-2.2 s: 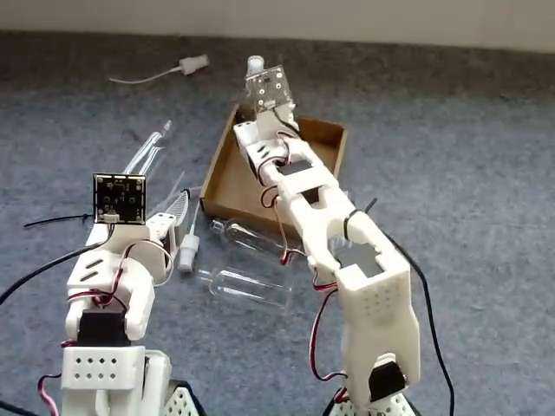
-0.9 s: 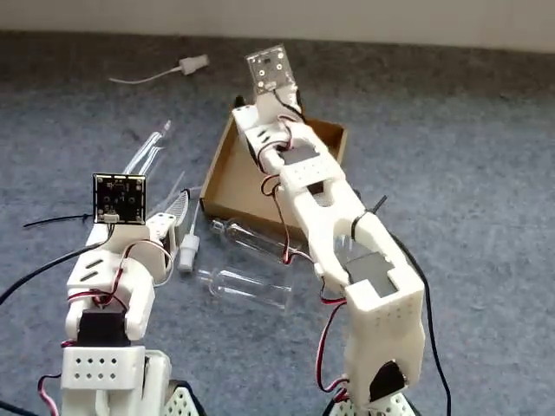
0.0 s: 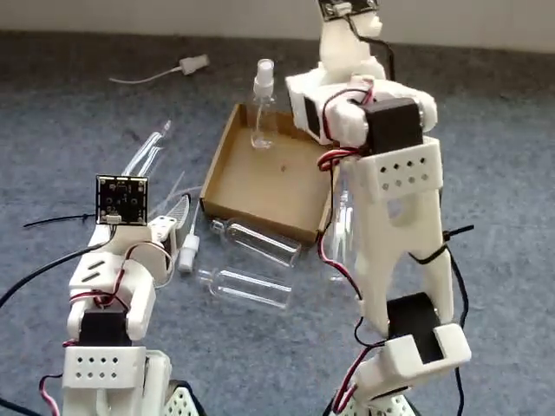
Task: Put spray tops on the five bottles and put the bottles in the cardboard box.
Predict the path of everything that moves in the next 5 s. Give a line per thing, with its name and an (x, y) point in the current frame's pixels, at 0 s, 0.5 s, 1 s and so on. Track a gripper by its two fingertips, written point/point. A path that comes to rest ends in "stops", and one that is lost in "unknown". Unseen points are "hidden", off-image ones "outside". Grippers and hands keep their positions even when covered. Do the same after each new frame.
clear plastic bottle: (341, 237) (341, 237) (349, 242) (357, 246) (367, 252) (380, 260) (382, 260) (378, 255) (373, 250) (369, 235) (367, 213)
left gripper: (137, 191)/(187, 194) (137, 191)/(187, 194) (137, 191)/(187, 194) (137, 191)/(187, 194) (133, 189)/(184, 193) (122, 186)/(175, 189) (94, 195)/(143, 198) (55, 212)/(95, 213) (16, 229)/(47, 229) (1, 239)/(30, 239) (3, 244)/(34, 243)
right gripper: (319, 85)/(378, 78) (378, 156)/(425, 154) (367, 189)/(410, 188) (355, 223)/(395, 221) (354, 246)/(391, 241) (366, 255)/(403, 242) (368, 251)/(404, 237) (362, 239)/(398, 229) (356, 227)/(393, 220) (353, 215)/(389, 209) (351, 204)/(386, 195)

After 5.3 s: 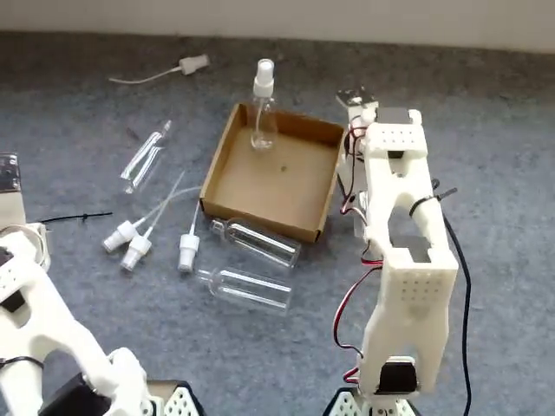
clear plastic bottle: (365, 200) (365, 201) (366, 202) (388, 216) (396, 217) (395, 217) (389, 220) (382, 227) hidden hidden hidden
left gripper: (3, 247)/(36, 246) (5, 248)/(39, 248) (5, 248)/(39, 248) (5, 248)/(39, 248) (5, 248)/(39, 248) (5, 248)/(39, 248) (8, 248)/(42, 248) (33, 243)/(71, 242) (95, 220)/(141, 222) (135, 236)/(175, 247) (151, 241)/(192, 254)
right gripper: (349, 198)/(384, 187) (347, 184)/(385, 175) (348, 192)/(386, 182) (366, 189)/(405, 177) (371, 211)/(406, 192) (371, 211)/(403, 193) (368, 209)/(397, 196) (369, 202)/(399, 194) (381, 198)/(413, 189) (371, 253)/(406, 244) (369, 267)/(404, 258)

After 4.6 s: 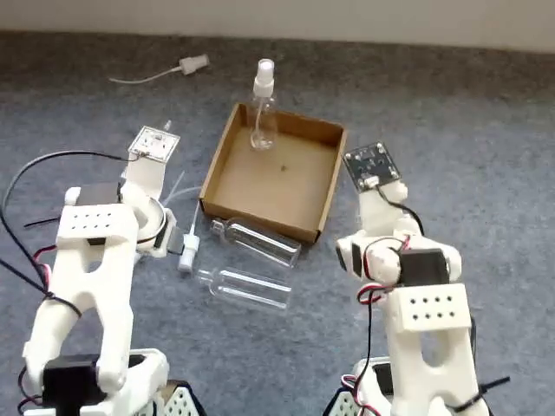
white spray top with tube: (190, 237) (190, 237) (190, 237) hidden hidden (170, 222) (170, 223) (171, 225) (166, 222) (162, 238) (151, 258)
left gripper: (143, 239)/(182, 252) (154, 242)/(193, 255) (164, 245)/(196, 259) (161, 247)/(180, 255) (157, 245)/(180, 247) (153, 243)/(179, 239) (153, 241)/(178, 241) (153, 240)/(177, 244) (153, 241)/(173, 245) (135, 257)/(149, 268) (113, 274)/(124, 293)

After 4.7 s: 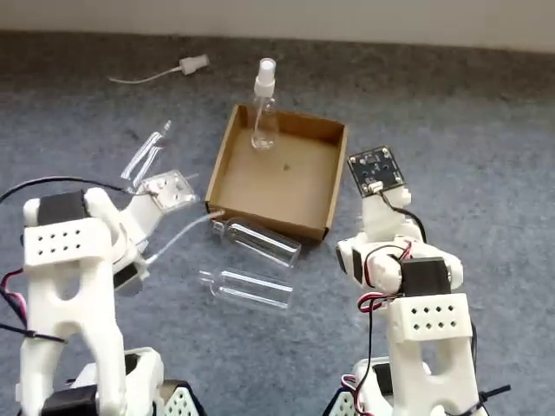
clear plastic bottle: hidden hidden hidden (323, 275) (321, 286) (322, 292) (325, 292) stops
white spray top with tube: (161, 250) (144, 264) (116, 265) (86, 226) (110, 227) (129, 245) (136, 266) (140, 282) (139, 281) (134, 281) (111, 288)
left gripper: (124, 267)/(134, 283) (106, 279)/(118, 300) (80, 282)/(94, 303) (47, 252)/(59, 269) (68, 252)/(75, 270) (82, 267)/(89, 286) (82, 285)/(93, 304) (83, 300)/(101, 317) (93, 302)/(127, 310) (98, 305)/(144, 304) (83, 313)/(128, 307)
right gripper: (369, 267)/(404, 258) (369, 267)/(404, 258) (369, 267)/(404, 258) (313, 270)/(349, 253) (293, 274)/(328, 254) (293, 278)/(328, 257) (298, 280)/(334, 260) (302, 282)/(338, 263) stops

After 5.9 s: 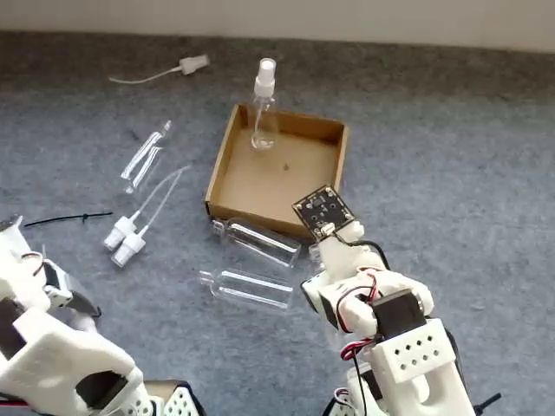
white spray top with tube: (69, 300) (69, 300) (69, 300) (69, 300) (68, 295) hidden hidden hidden hidden (83, 291) hidden
left gripper: (57, 328)/(100, 313) (48, 310)/(78, 316) (66, 315)/(92, 336) (71, 320)/(100, 341) (71, 315)/(101, 340) (69, 314)/(108, 317) (71, 299)/(114, 289) (70, 292)/(114, 300) (75, 292)/(113, 313) (85, 296)/(112, 325) (68, 290)/(90, 314)

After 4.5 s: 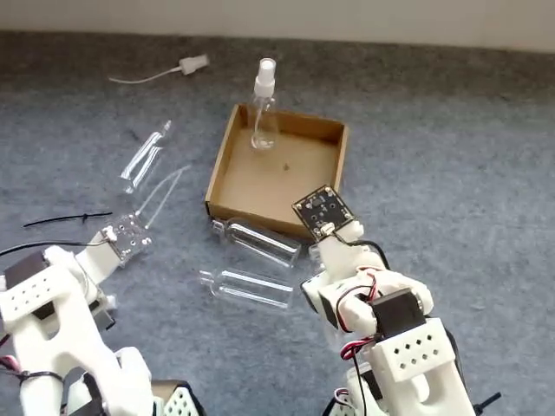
clear plastic bottle: (329, 295) (329, 295) (329, 295) (325, 297) (292, 287) (277, 263) (278, 254) stops
white spray top with tube: (83, 291) hidden hidden hidden (127, 184) (199, 146) (273, 131) (297, 140) (292, 148) (290, 140) (284, 134)
left gripper: (85, 296)/(112, 325) (68, 290)/(90, 314) (52, 284)/(69, 303) (40, 260)/(55, 273) (100, 156)/(131, 163) (189, 99)/(224, 106) (267, 83)/(302, 94) (293, 93)/(328, 104) (286, 102)/(322, 111) (278, 95)/(316, 102) (268, 90)/(307, 95)
right gripper: (304, 285)/(340, 265) (304, 285)/(340, 265) (304, 285)/(340, 265) (299, 289)/(335, 268) (262, 274)/(297, 249) (250, 259)/(283, 228) (252, 250)/(287, 219) stops

